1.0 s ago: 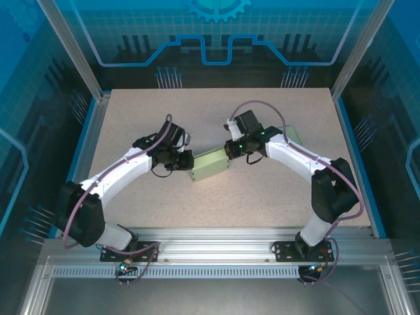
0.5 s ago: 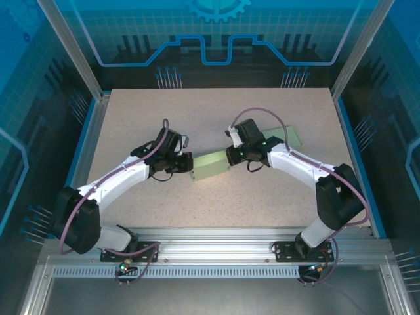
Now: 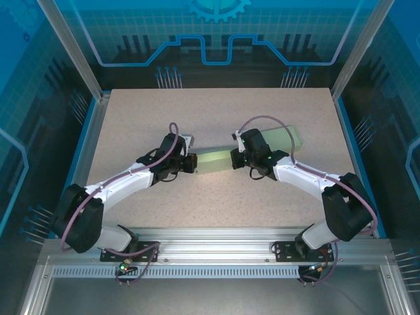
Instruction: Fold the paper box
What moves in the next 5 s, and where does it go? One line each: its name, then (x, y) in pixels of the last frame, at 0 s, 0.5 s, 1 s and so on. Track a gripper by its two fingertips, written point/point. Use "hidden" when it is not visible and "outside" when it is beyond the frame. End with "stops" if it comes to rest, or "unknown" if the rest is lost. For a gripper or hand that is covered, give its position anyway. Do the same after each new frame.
light green paper box: (215, 161) (220, 154) (222, 154) (223, 153) (224, 154) (223, 156) (222, 157) stops
robot's left gripper: (195, 161)/(195, 161) (201, 152)/(201, 152) (204, 152)/(204, 152) (205, 152)/(205, 152) (199, 151)/(207, 153) (196, 161)/(212, 164) (198, 160)/(218, 161) (196, 159)/(213, 153) (202, 165)/(213, 159) (205, 162)/(210, 159) (205, 164)/(210, 163)
robot's right gripper: (233, 154)/(233, 154) (233, 154)/(240, 152) (228, 141)/(247, 139) (230, 145)/(247, 146) (233, 145)/(244, 146) (233, 141)/(241, 143) (233, 141)/(241, 142) (232, 141)/(241, 142) (232, 142)/(240, 144) (236, 144)/(239, 145) (238, 149)/(241, 150)

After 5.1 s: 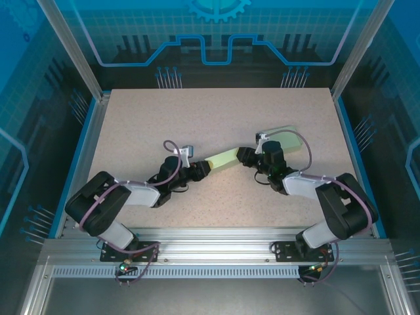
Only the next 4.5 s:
light green paper box: (223, 161) (223, 165) (222, 168) (222, 166) (221, 157) (222, 148) stops
robot's left gripper: (206, 166)/(210, 165) (204, 181)/(213, 182) (190, 176)/(206, 175) (201, 175)/(212, 170) (205, 160)/(214, 154) (196, 149)/(209, 141) (149, 134)/(170, 129) (125, 159)/(149, 156) (134, 153)/(156, 151) (138, 145)/(159, 145)
robot's right gripper: (238, 151)/(242, 152) (243, 176)/(250, 177) (244, 174)/(257, 176) (235, 168)/(248, 168) (232, 160)/(242, 161) (231, 154)/(246, 155) (268, 141)/(294, 144) (282, 153)/(307, 152) (276, 148)/(300, 146) (271, 151)/(293, 148)

